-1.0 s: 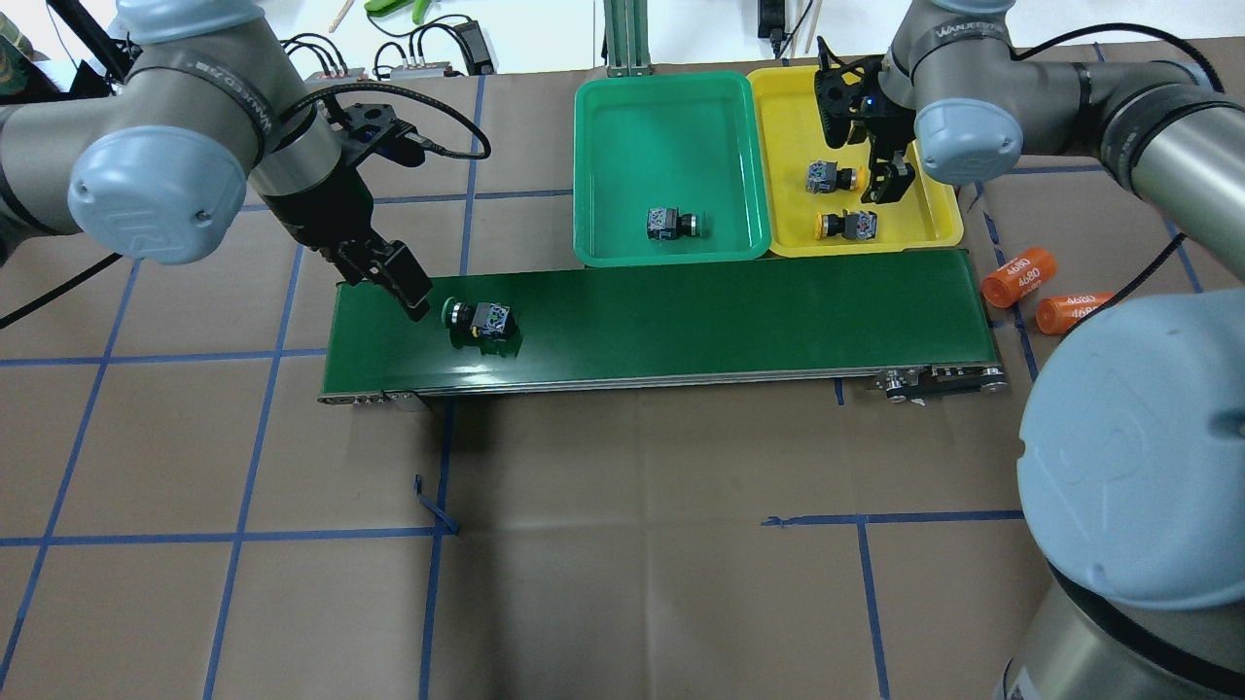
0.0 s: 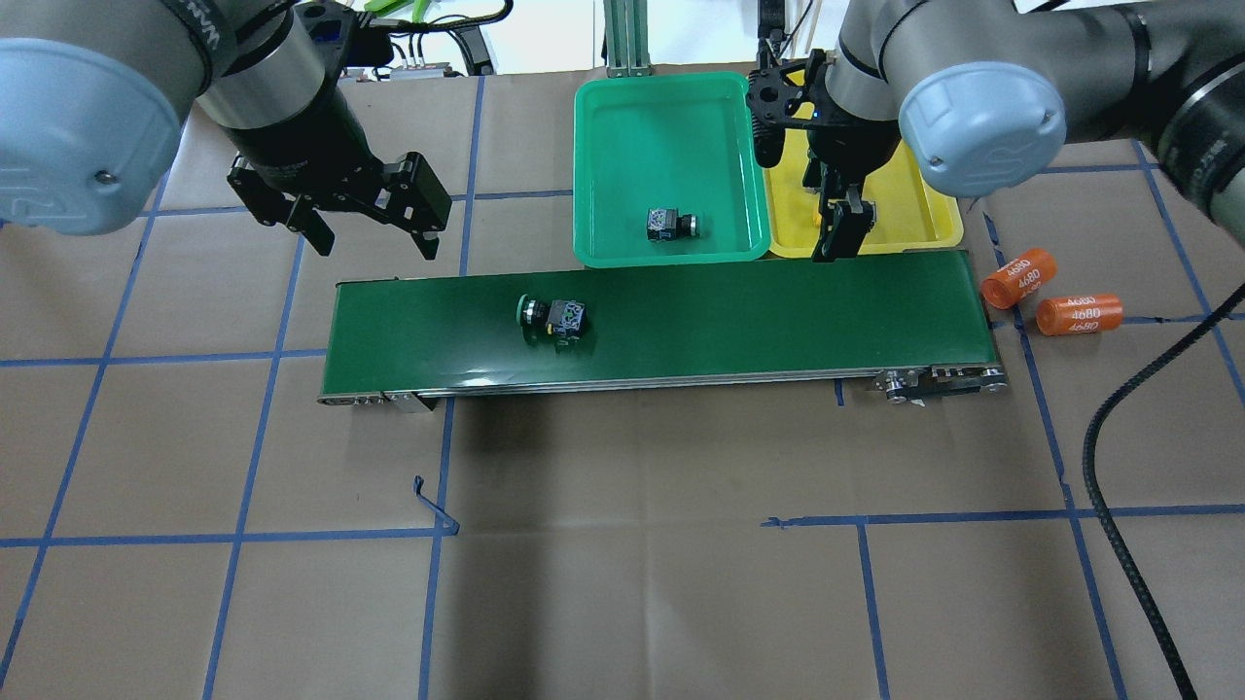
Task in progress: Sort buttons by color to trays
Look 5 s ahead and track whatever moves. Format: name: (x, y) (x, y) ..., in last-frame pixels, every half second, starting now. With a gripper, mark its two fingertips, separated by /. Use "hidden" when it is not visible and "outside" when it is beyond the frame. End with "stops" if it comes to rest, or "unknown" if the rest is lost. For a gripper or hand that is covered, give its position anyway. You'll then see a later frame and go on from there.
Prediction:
green-capped push button: (552, 315) (594, 312) (621, 311) hidden (714, 305) (754, 294) (796, 283) (797, 205) (737, 130) (700, 157) (673, 187)
robot's left gripper: (334, 248)/(429, 251) (325, 244)/(424, 242) (322, 241)/(420, 240) (316, 239)/(414, 237) stops
robot's right gripper: (817, 259)/(809, 190) (731, 304)/(734, 236) (645, 334)/(657, 268) (660, 353)/(667, 289) (714, 340)/(717, 277) (747, 324)/(747, 296) (795, 300)/(793, 270) (801, 208)/(799, 176) (738, 138)/(734, 109) (690, 149)/(687, 121) (693, 165)/(689, 106)

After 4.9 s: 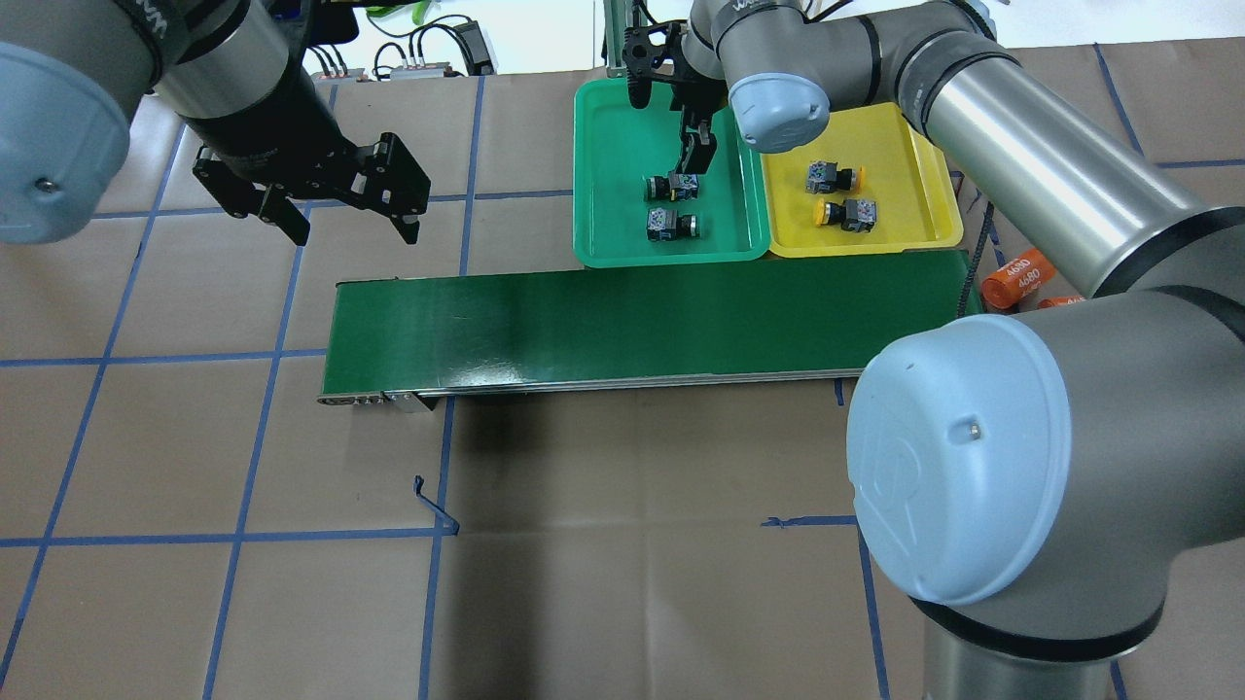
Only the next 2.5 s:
robot's right gripper: (685, 165)/(681, 111) (730, 159)/(740, 99) (796, 165)/(855, 125) (846, 164)/(933, 141) (866, 188)/(971, 173) (870, 212)/(977, 200)

